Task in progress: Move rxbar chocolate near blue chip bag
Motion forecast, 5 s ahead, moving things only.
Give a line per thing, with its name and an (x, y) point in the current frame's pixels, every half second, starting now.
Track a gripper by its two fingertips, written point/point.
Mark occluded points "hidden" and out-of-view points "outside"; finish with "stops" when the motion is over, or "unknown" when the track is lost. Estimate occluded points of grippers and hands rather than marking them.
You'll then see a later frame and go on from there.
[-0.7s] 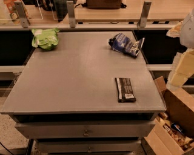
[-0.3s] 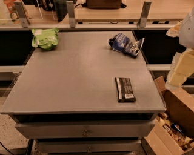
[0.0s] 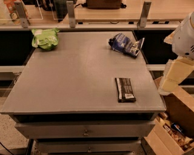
robot gripper with yellow fingers: (163, 93)/(165, 41) (159, 95)/(163, 45) (144, 101)/(152, 54) (125, 108)/(140, 63) (114, 111)/(131, 68) (106, 111)/(125, 72) (107, 107)/(126, 71) (109, 104)/(126, 72) (110, 103)/(127, 75) (111, 103)/(127, 76) (113, 98)/(125, 81)

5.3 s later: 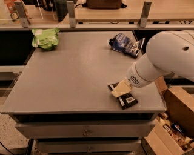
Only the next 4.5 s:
black rxbar chocolate bar: (123, 95) (124, 93) (122, 85) (119, 73) (116, 62) (119, 58) (121, 54) (120, 56) (119, 58) (119, 58)
robot gripper with yellow fingers: (114, 95)/(123, 86) (116, 92)/(125, 84) (115, 84)/(123, 77) (112, 73)/(120, 66) (110, 61)/(117, 55) (112, 57)/(120, 51) (115, 52)/(122, 48) (115, 50)/(124, 40) (114, 48)/(126, 33) (117, 42)/(130, 26)

